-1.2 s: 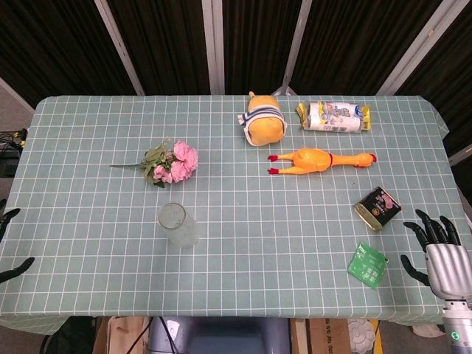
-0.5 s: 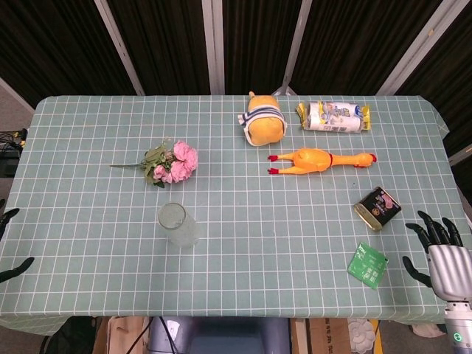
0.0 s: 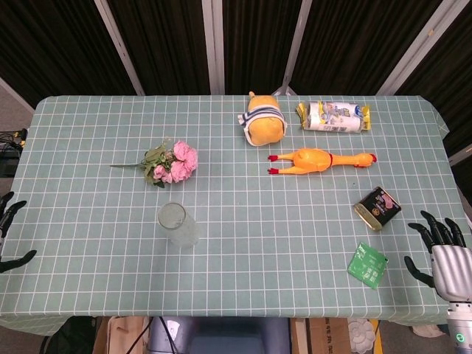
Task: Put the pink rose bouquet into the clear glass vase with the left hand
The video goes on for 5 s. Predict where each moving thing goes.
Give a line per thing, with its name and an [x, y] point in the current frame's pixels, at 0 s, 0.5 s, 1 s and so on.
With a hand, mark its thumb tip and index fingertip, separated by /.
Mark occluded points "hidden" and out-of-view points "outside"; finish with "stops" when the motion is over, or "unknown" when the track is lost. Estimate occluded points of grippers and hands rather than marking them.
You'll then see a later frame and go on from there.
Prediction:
pink rose bouquet: [167, 163] [167, 163] [167, 163] [167, 163] [167, 163] [168, 164] [169, 166] [168, 168] [147, 146] [138, 127] [141, 129]
left robot hand: [35, 251]/[26, 202] [49, 207]/[53, 155] [82, 176]/[88, 128] [118, 176]/[125, 133] [146, 180]/[158, 138] [157, 184]/[170, 143] [163, 184]/[174, 149] [166, 182]/[175, 153] [140, 162]/[145, 130] [126, 150]/[133, 113] [134, 160]/[144, 120]
right robot hand: [406, 257]/[409, 225] [406, 257]/[409, 224] [405, 251]/[407, 220] [411, 249]/[414, 218] [409, 249]/[412, 218] stops

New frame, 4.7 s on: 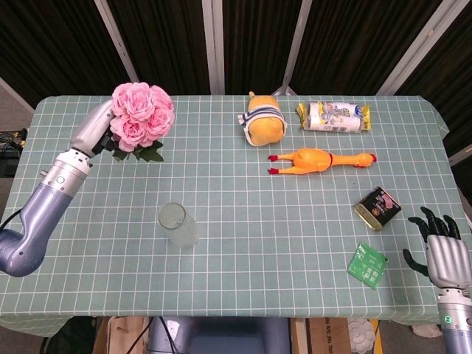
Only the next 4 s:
pink rose bouquet: [140, 124] [142, 133] [148, 148] [155, 164] [168, 186] [185, 212] stops
left robot hand: [127, 150]/[136, 111] [138, 165]/[147, 125] [147, 178]/[154, 139] [153, 193]/[163, 154] [157, 212]/[172, 166] [162, 231]/[185, 172] [135, 224]/[160, 163] [96, 215]/[113, 157] [38, 248]/[26, 197]
right robot hand: [405, 250]/[409, 219] [407, 251]/[411, 219] [409, 250]/[414, 218] [410, 249]/[415, 217] [411, 248]/[417, 217] [412, 248]/[418, 217] [411, 248]/[417, 217] [405, 246]/[409, 215] [407, 250]/[411, 217]

